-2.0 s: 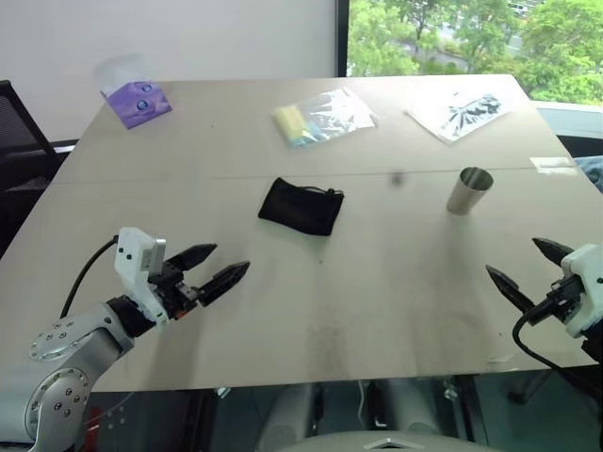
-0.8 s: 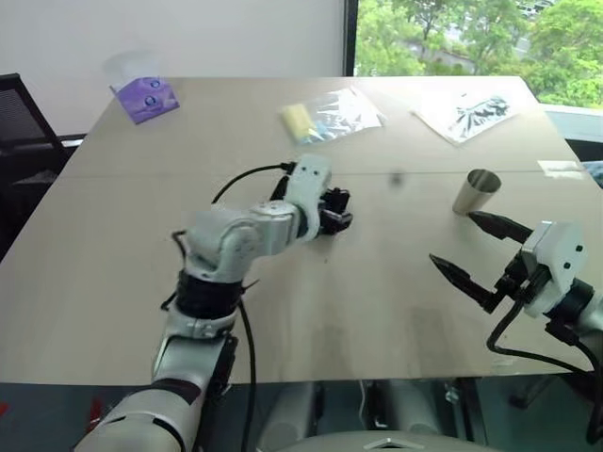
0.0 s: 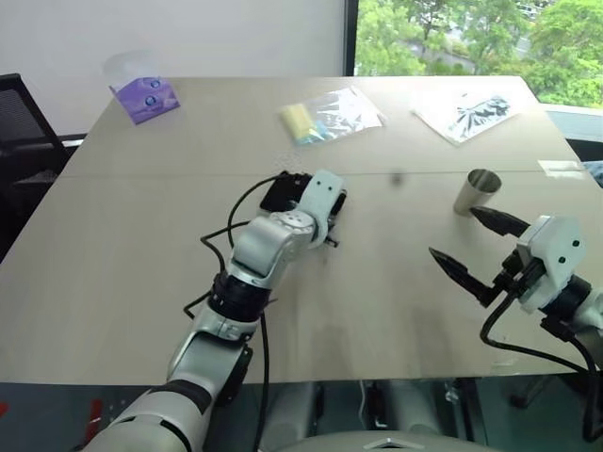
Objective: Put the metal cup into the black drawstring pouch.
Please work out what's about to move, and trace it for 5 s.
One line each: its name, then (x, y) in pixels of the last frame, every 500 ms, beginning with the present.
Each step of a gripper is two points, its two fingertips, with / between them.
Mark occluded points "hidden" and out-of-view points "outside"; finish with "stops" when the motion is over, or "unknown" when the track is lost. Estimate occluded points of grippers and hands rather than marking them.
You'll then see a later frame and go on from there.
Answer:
black drawstring pouch: (303, 201) (282, 209) (265, 216) (265, 216) (264, 215) (263, 214) (262, 212) (270, 206) (270, 205) (266, 204) (266, 203)
left gripper: (317, 201)/(322, 208) (289, 217)/(296, 226) (264, 227)/(276, 244) (263, 224)/(277, 243) (266, 219)/(284, 238) (266, 215)/(283, 232) (265, 213)/(277, 224) (279, 212)/(284, 217) (277, 211)/(282, 216) (272, 212)/(277, 217) (271, 212)/(276, 217)
right gripper: (469, 208)/(429, 248) (451, 214)/(415, 257) (432, 224)/(400, 271) (435, 234)/(404, 281) (443, 233)/(413, 280) (445, 230)/(415, 277) (447, 228)/(415, 274) (458, 192)/(426, 238) (471, 174)/(450, 207) (473, 175)/(460, 195) (483, 174)/(474, 183)

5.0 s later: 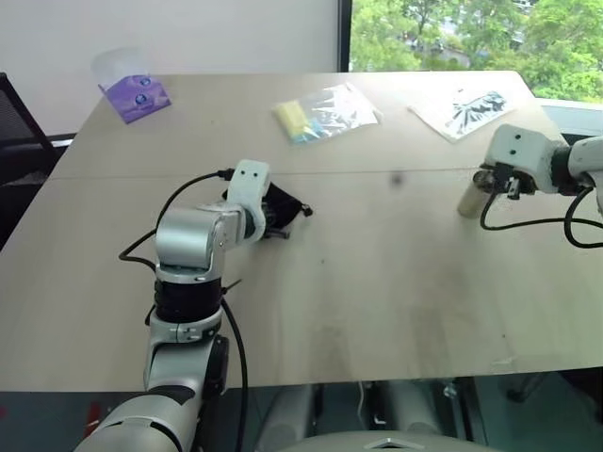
black drawstring pouch: (266, 203) (267, 204) (269, 203) (292, 198) (306, 195) (312, 197) (307, 200) (323, 186) (337, 171) (318, 179) (313, 209)
metal cup: (478, 194) (479, 195) (481, 192) (430, 194) (366, 197) (356, 202) (342, 219) (344, 207) (354, 192) hidden hidden
left gripper: (271, 212)/(276, 217) (273, 210)/(278, 215) (278, 207)/(283, 212) (303, 197)/(307, 202) (321, 189)/(324, 195) (325, 193)/(328, 199) (317, 203)/(319, 209) (342, 196)/(344, 202) (359, 190)/(361, 196) (344, 170)/(347, 176) (334, 190)/(336, 196)
right gripper: (483, 174)/(474, 183) (484, 179)/(475, 204) (481, 183)/(473, 204) (430, 185)/(420, 198) (367, 187)/(355, 191) (356, 192)/(346, 195) (332, 211)/(321, 216) (338, 204)/(328, 212) (352, 189)/(343, 197) (319, 186)/(310, 193) (312, 213)/(303, 222)

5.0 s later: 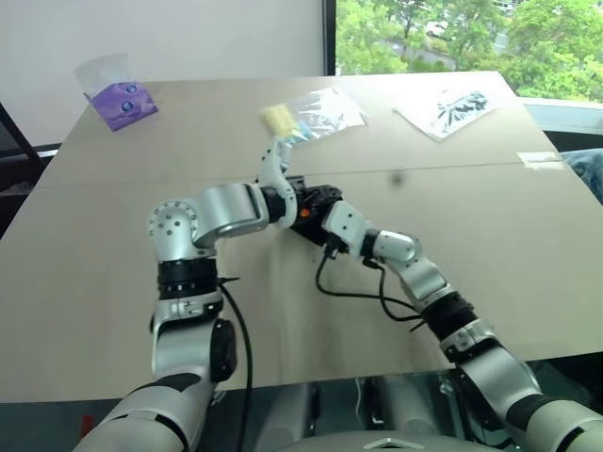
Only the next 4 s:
black drawstring pouch: (313, 209) (307, 201) (302, 192) (300, 187) (319, 192) (338, 196) (339, 198) (341, 200) (342, 202)
left gripper: (334, 190)/(336, 196) (317, 180)/(320, 186) (301, 170)/(303, 176) (287, 162)/(289, 168) (325, 150)/(330, 164) (362, 138)/(371, 161) (359, 149)/(368, 170) (349, 160)/(364, 182) (339, 171)/(359, 194)
right gripper: (312, 213)/(303, 222) (323, 204)/(316, 211) (333, 195)/(328, 200) (345, 185)/(341, 187) (355, 176)/(351, 178) (365, 168)/(361, 169) (399, 176)/(387, 182) (447, 188)/(424, 199) (494, 199)/(461, 217)

